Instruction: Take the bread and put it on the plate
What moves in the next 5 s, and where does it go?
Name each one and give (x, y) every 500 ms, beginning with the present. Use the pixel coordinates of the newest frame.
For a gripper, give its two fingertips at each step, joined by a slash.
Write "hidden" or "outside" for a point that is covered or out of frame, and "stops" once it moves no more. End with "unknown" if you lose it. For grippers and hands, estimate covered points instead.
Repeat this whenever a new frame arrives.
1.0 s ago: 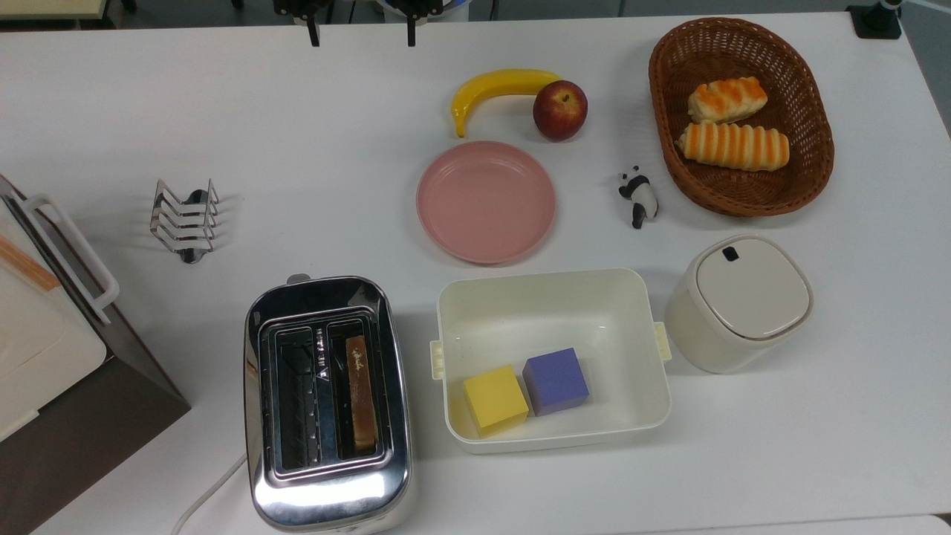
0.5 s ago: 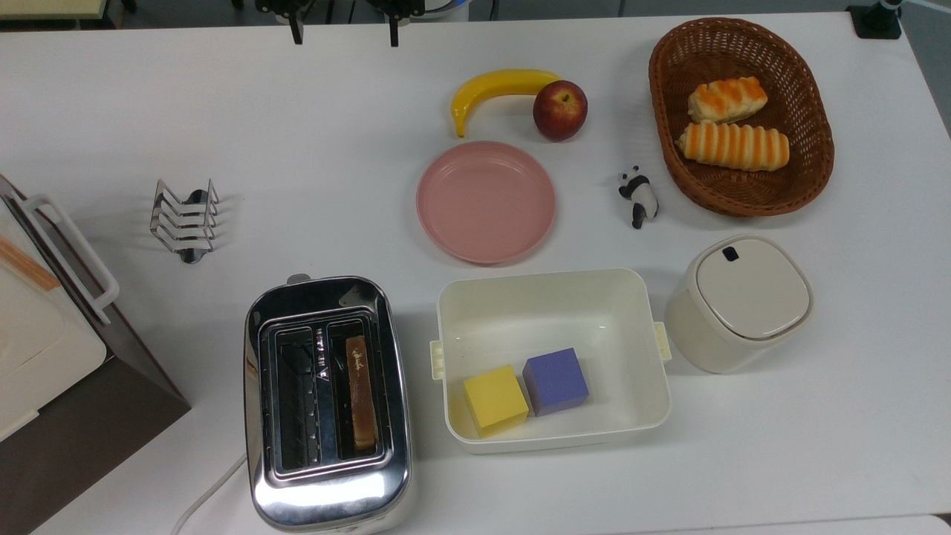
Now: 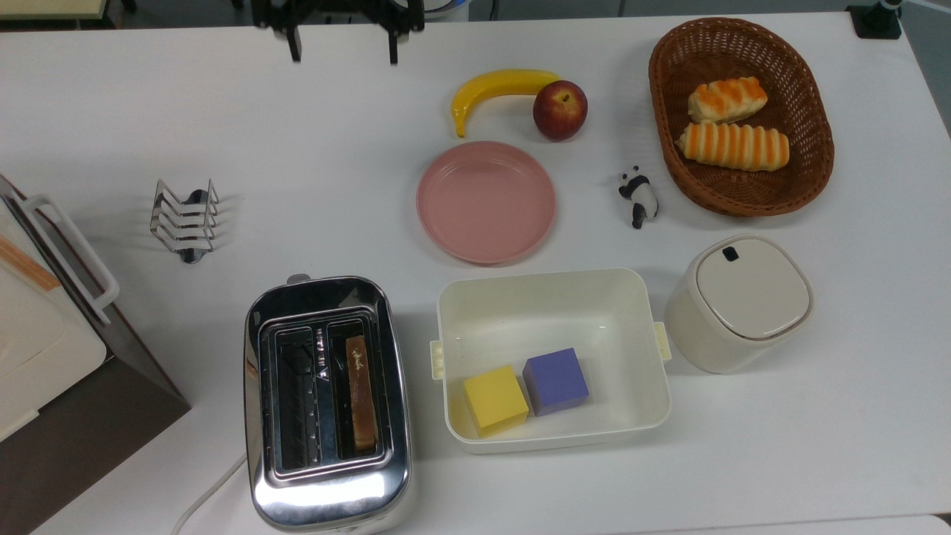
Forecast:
slice of toast bread: (361, 389) (361, 389) (361, 389) (361, 389) (361, 389) (360, 390) (343, 378) (339, 318) (373, 217) (439, 125) (491, 123)
gripper: (303, 58)/(390, 60) (291, 132)/(381, 134) (294, 247)/(383, 248) (311, 319)/(395, 317) (352, 355)/(368, 354) (351, 355)/(360, 354) (335, 346)/(344, 345) (322, 257)/(332, 257) (351, 148)/(361, 148) (417, 84)/(425, 81) (476, 97)/(482, 93)

